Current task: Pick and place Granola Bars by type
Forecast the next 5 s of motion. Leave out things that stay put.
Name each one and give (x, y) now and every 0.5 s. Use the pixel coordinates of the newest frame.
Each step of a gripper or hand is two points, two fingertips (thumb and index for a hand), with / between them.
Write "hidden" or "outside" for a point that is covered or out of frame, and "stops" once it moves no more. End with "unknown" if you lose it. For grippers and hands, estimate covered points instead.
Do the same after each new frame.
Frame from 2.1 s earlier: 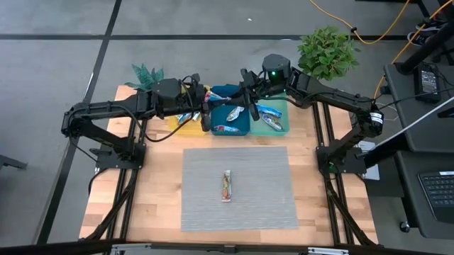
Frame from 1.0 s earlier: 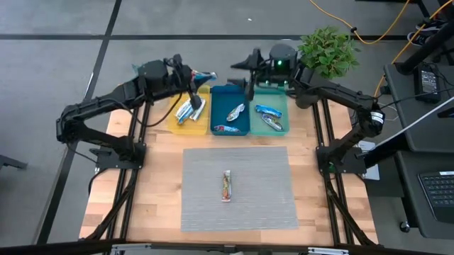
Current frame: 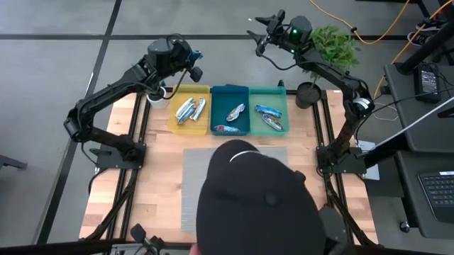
blue-wrapped granola bar: (193, 55) (204, 64) (216, 86) (221, 105) (220, 108) (219, 111) (221, 108) stops
human hand on the right: outside outside (285, 215)/(288, 206) (279, 228)/(283, 216) (278, 229)/(282, 217) (277, 230)/(281, 219) (281, 247)/(285, 234) outside outside outside outside
robot's left gripper: (199, 52)/(199, 53) (210, 62)/(211, 63) (221, 85)/(222, 85) (226, 105)/(226, 106) (227, 112)/(228, 114) (228, 92)/(230, 99) (214, 84)/(213, 95) (209, 123)/(203, 132) (215, 160)/(207, 166) (227, 167)/(219, 174) (235, 181)/(227, 186)
robot's right gripper: (248, 31)/(255, 19) (249, 29)/(257, 17) (243, 49)/(248, 36) (242, 62)/(245, 49) (241, 63)/(243, 50) (241, 62)/(243, 49) (244, 72)/(244, 58) (243, 106)/(242, 90) (243, 137)/(242, 121) (247, 144)/(246, 128) (248, 144)/(248, 129)

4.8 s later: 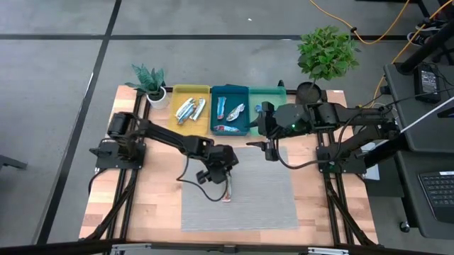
orange and silver granola bar: (226, 186) (226, 186) (226, 186) (226, 186) (222, 168) (218, 149) (213, 133) (222, 108) (234, 84) (233, 93) (234, 96)
robot's left gripper: (230, 176)/(221, 181) (233, 181)/(225, 185) (227, 182)/(219, 185) (230, 183)/(222, 187) (228, 182)/(227, 183) (231, 154)/(230, 154) (214, 130)/(214, 130) (220, 103)/(220, 103) (234, 83)/(234, 83) (234, 92)/(234, 93) (237, 96)/(237, 96)
robot's right gripper: (248, 144)/(247, 128) (248, 147)/(248, 131) (248, 146)/(247, 130) (248, 147)/(247, 132) (248, 147)/(247, 131) (248, 147)/(248, 131) (246, 141)/(247, 125) (245, 139)/(245, 122) (245, 123)/(247, 107) (254, 103)/(256, 87) (257, 99)/(258, 83)

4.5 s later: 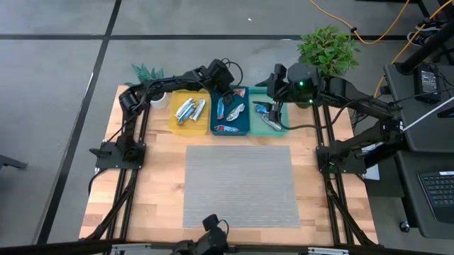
robot's left gripper: (234, 92)/(234, 93) (237, 96)/(237, 96) (236, 85)/(238, 90) (218, 86)/(217, 93) (187, 140)/(187, 140) (178, 145)/(178, 145) (178, 134)/(178, 134) (180, 137)/(180, 137) stops
robot's right gripper: (254, 103)/(256, 87) (257, 99)/(258, 83) (257, 102)/(258, 87) (265, 97)/(267, 83) (275, 104)/(275, 103) (289, 119)/(289, 119) (291, 132)/(291, 132) (287, 149)/(287, 149) (283, 140)/(283, 140) stops

